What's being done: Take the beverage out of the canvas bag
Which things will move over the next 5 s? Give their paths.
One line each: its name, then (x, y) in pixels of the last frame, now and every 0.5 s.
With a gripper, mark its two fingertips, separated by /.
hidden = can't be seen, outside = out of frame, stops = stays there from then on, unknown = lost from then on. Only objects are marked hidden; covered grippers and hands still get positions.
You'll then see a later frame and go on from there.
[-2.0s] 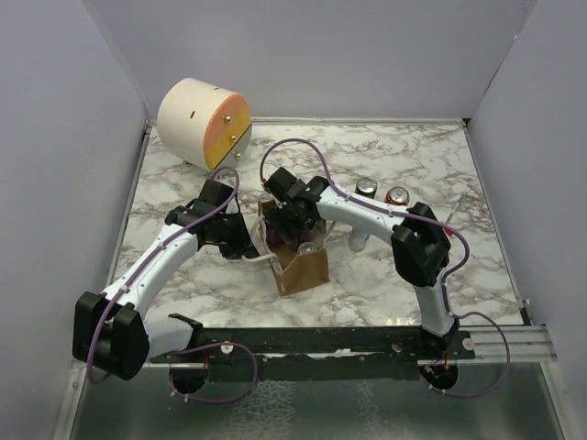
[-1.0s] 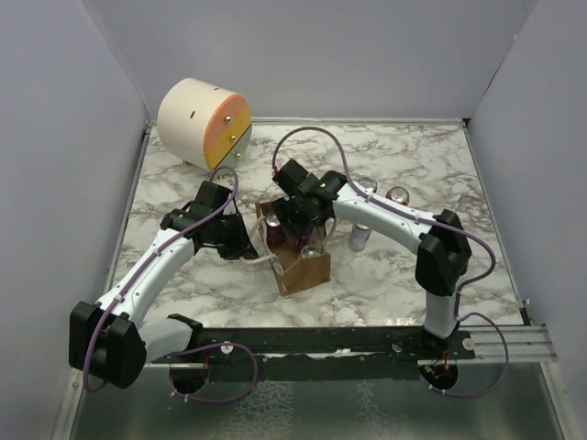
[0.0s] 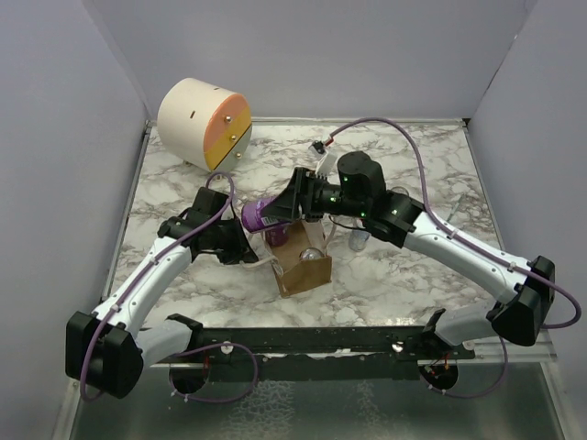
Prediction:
purple soda can: (264, 214) (335, 164) hidden (403, 225) (396, 233) stops
robot's right gripper: (264, 210)/(278, 211) (329, 166)/(354, 163) (391, 185)/(419, 178) (396, 221)/(421, 222) (390, 228)/(413, 232) (387, 232)/(410, 237) (382, 216)/(415, 224) (368, 219)/(398, 226) (313, 184)/(339, 177) (285, 228)/(306, 215) (296, 249)/(315, 233)

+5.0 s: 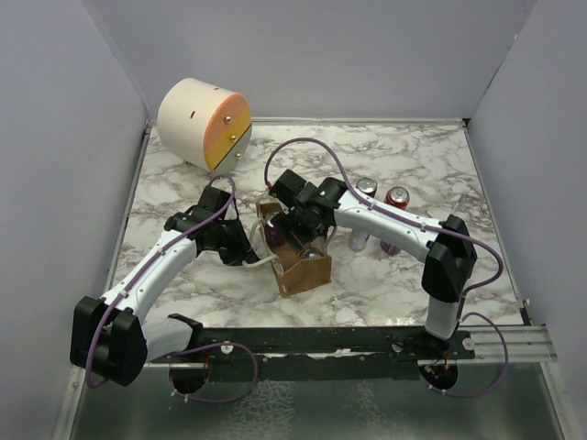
brown canvas bag: (296, 247) (301, 251) (305, 253) (308, 255) stops
red soda can: (310, 263) hidden hidden hidden hidden (310, 261) (308, 254) (311, 221) (347, 188) (385, 221) (385, 262)
purple soda can: (275, 230) (280, 233) (282, 234) (285, 236) (290, 239) hidden hidden (293, 235) stops
robot's right gripper: (296, 249)/(315, 233) (299, 267)/(321, 247) (304, 272)/(322, 255) (305, 275)/(327, 256) (312, 279)/(328, 264) (298, 265)/(315, 251) (293, 256)/(311, 242) (288, 218)/(310, 205) (326, 176)/(352, 165) (376, 207)/(403, 202) (376, 261)/(401, 258)

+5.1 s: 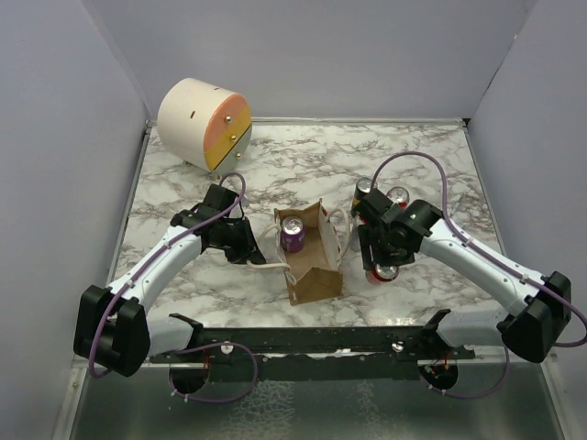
red soda can: (382, 272) (373, 282) (371, 284) (369, 283) stops
robot's right gripper: (369, 266)/(393, 264) (361, 277)/(384, 275) (359, 278)/(382, 276) (355, 278)/(379, 275) (348, 270)/(380, 266) (354, 269)/(387, 266) (316, 210)/(346, 201) (278, 213)/(302, 196) (292, 253)/(314, 235) (285, 244)/(307, 226) (279, 242)/(302, 227)

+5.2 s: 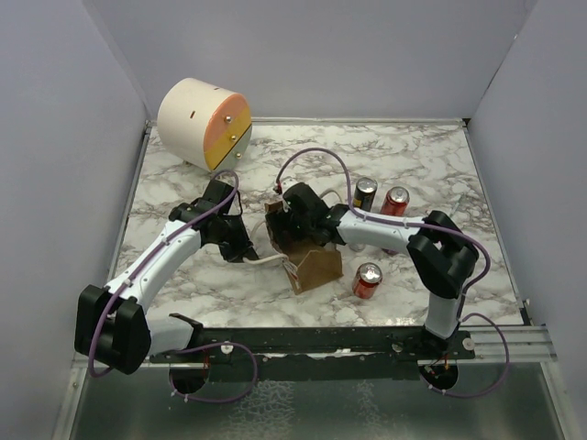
purple soda can: hidden hidden hidden (286, 203) (372, 172) hidden hidden hidden hidden hidden hidden
robot's left gripper: (257, 260)/(258, 260) (258, 261)/(260, 260) (257, 260)/(259, 260) (257, 260)/(259, 259) (258, 266)/(260, 265) (260, 265)/(261, 264) (261, 265)/(262, 264) (262, 264)/(263, 264) (262, 264)/(264, 264) (259, 264)/(267, 262) (246, 252)/(275, 245)
robot's right gripper: (275, 240)/(298, 225) (271, 232)/(290, 216) (270, 233)/(286, 219) (270, 215)/(288, 200) (343, 165)/(370, 153) (394, 230)/(421, 234) (405, 257)/(429, 268) (404, 254)/(425, 268) (404, 256)/(423, 271) (398, 252)/(425, 274) (392, 233)/(424, 251)

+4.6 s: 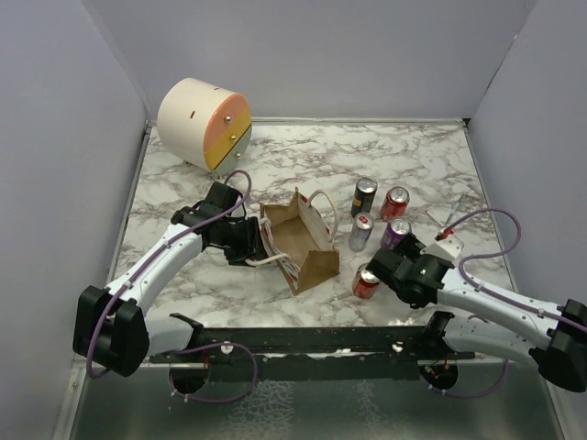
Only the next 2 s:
robot's left gripper: (257, 264)/(269, 261) (243, 235)/(273, 230) (218, 183)/(253, 180) (139, 140)/(181, 132) (136, 131)/(179, 121)
robot's right gripper: (399, 252)/(427, 275) (385, 219)/(419, 233) (376, 170)/(414, 179) (437, 136)/(464, 142) (439, 136)/(466, 145)

